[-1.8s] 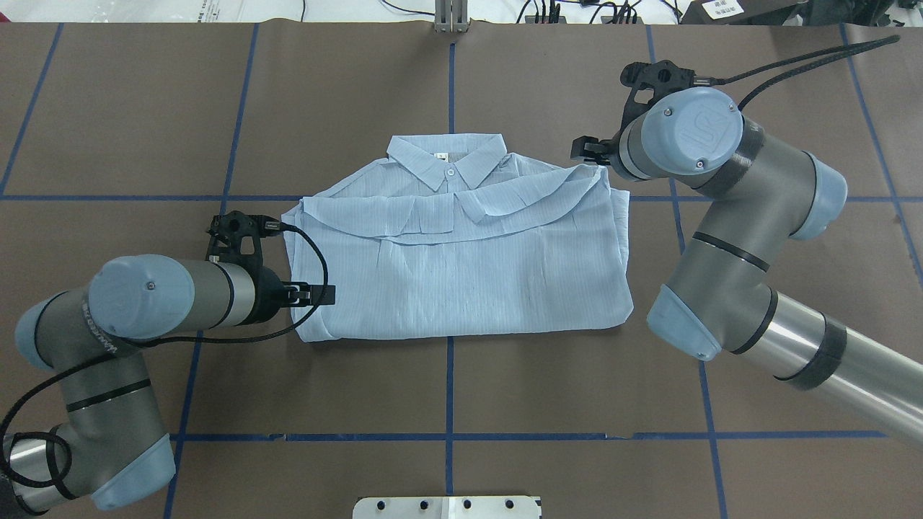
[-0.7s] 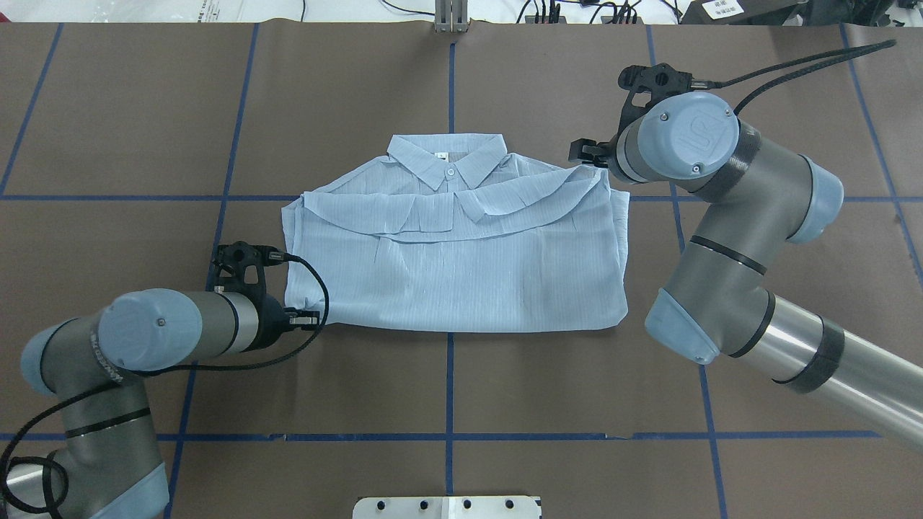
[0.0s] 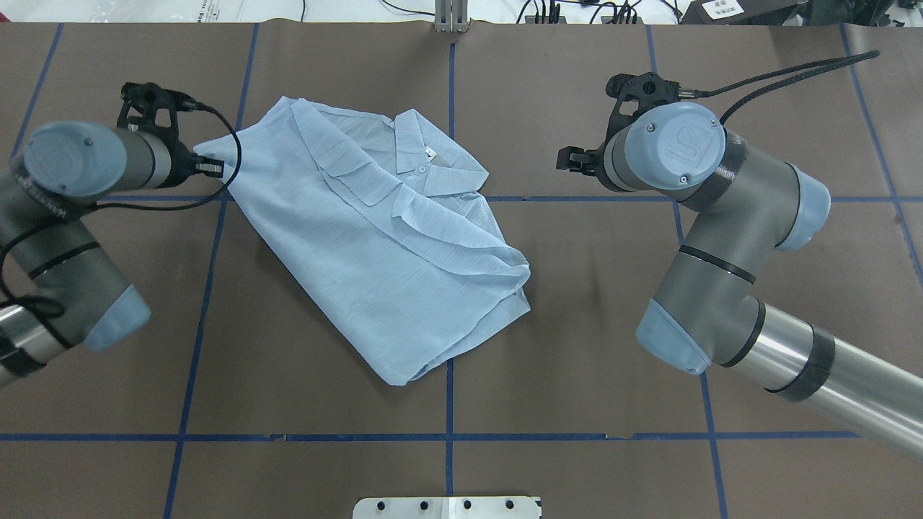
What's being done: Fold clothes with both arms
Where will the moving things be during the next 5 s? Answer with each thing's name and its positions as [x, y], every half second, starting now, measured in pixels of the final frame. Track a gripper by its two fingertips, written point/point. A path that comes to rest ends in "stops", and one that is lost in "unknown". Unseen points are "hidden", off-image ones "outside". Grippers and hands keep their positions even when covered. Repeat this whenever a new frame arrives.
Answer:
light blue shirt: [381, 232] [346, 202] [342, 199] stops
robot's left gripper: [208, 162]/[208, 162] [219, 83]/[221, 84] [179, 55]/[219, 67] [156, 58]/[204, 75] [143, 67]/[191, 84] [140, 68]/[189, 84] [140, 68]/[189, 84] [139, 69]/[188, 85] [136, 73]/[186, 89] [135, 74]/[184, 90] [130, 78]/[179, 94]
robot's right gripper: [573, 166]/[629, 175] [537, 175]/[592, 187] [476, 196]/[530, 213] [396, 219]/[451, 222] [375, 256]/[420, 235] [381, 283]/[414, 259] [398, 269]/[402, 266] [436, 237]/[436, 237] [497, 241]/[505, 239] [447, 246]/[496, 247] [415, 274]/[464, 297]

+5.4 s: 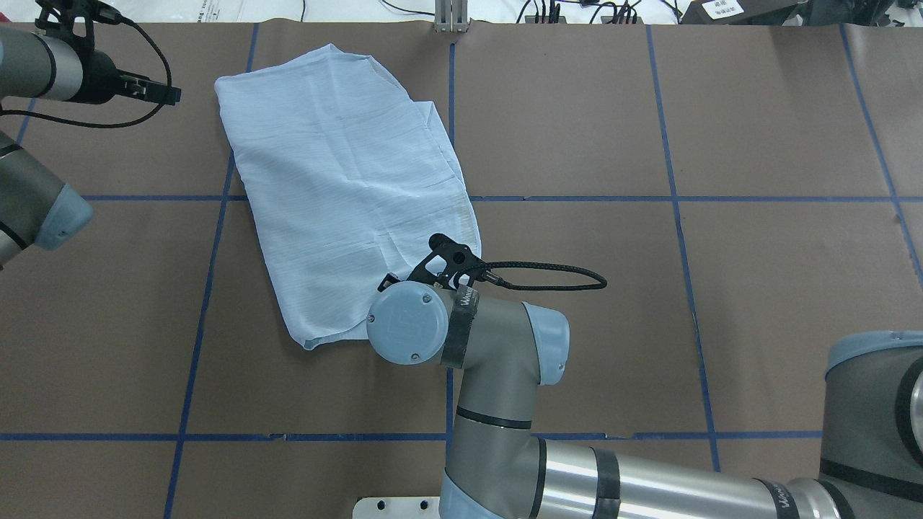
robot's left gripper: [128, 79]/[178, 95] [128, 78]/[177, 94] [128, 78]/[177, 95] [129, 79]/[179, 95] [136, 84]/[184, 100] [145, 121]/[191, 127] [178, 220]/[223, 215] [242, 300]/[280, 283] [286, 334]/[318, 314] [294, 334]/[323, 317] [327, 321]/[328, 321]
robot's right gripper: [408, 292]/[451, 322] [398, 290]/[438, 322] [395, 287]/[434, 319] [397, 284]/[428, 309] [414, 287]/[415, 288] [402, 273]/[402, 273] [400, 271]/[400, 271] [401, 269]/[401, 269] [403, 269]/[403, 269] [406, 270]/[406, 270] [424, 272]/[425, 273]

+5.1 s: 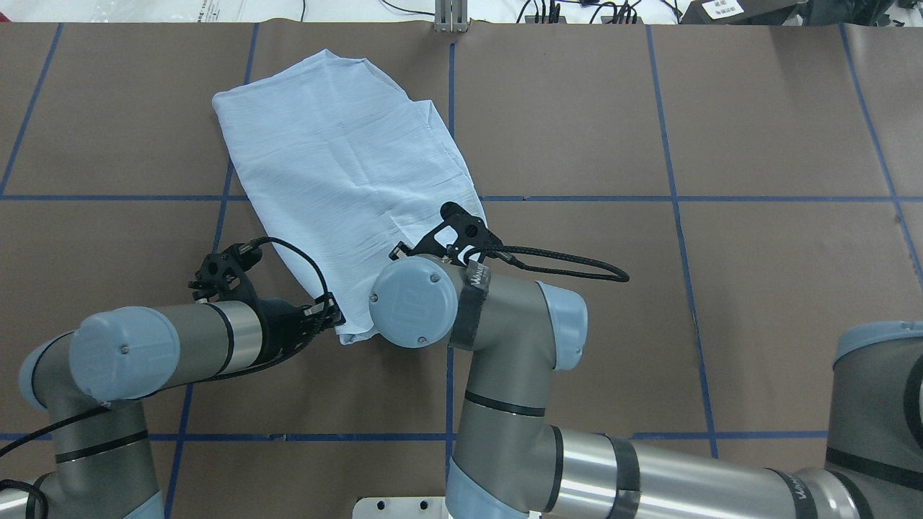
light blue shirt: [352, 192] [372, 217] [389, 256] [393, 270] [388, 262] [383, 254] [375, 247] [367, 240] [361, 234] stops
robot's left gripper: [340, 317]/[340, 317] [394, 328]/[394, 328] [410, 376]/[410, 376] [397, 380]/[397, 380] [366, 318]/[366, 317] [316, 239]/[316, 239] [273, 198]/[274, 198] [253, 185]/[253, 185] [250, 192]/[251, 192] [235, 198]/[259, 193] [151, 185]/[206, 187]
robot's right gripper: [432, 274]/[433, 274] [464, 298]/[464, 299] [479, 345]/[480, 345] [468, 329]/[468, 329] [430, 252]/[430, 253] [404, 211]/[404, 211] [376, 186]/[376, 186] [358, 160]/[359, 160] [349, 153]/[350, 153] [315, 136]/[343, 145] [308, 115]/[366, 130]

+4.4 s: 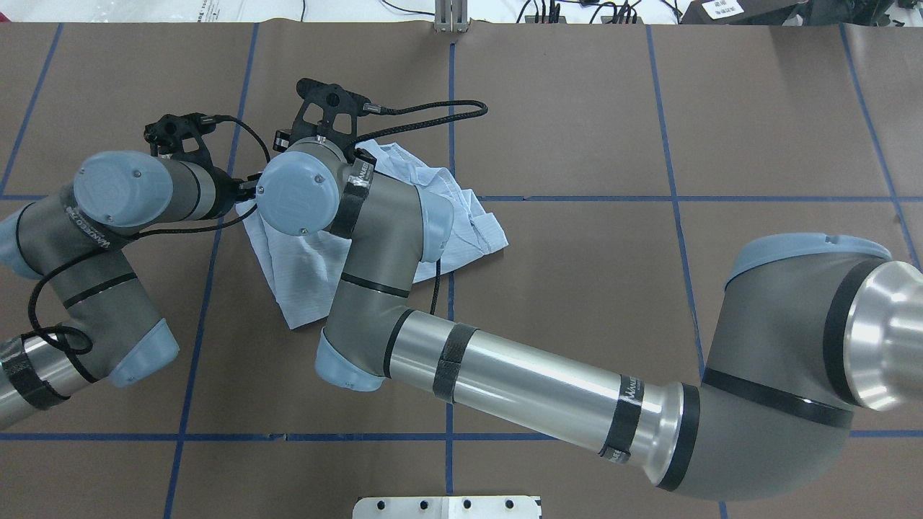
robot's left gripper: [239, 197]/[256, 193] [170, 189]/[224, 188] [27, 172]/[83, 192] outside outside outside outside outside stops
robot's right gripper: [323, 140]/[343, 146] [300, 117]/[357, 132] [404, 105]/[464, 113] [651, 91]/[714, 80] [895, 141]/outside outside outside stops

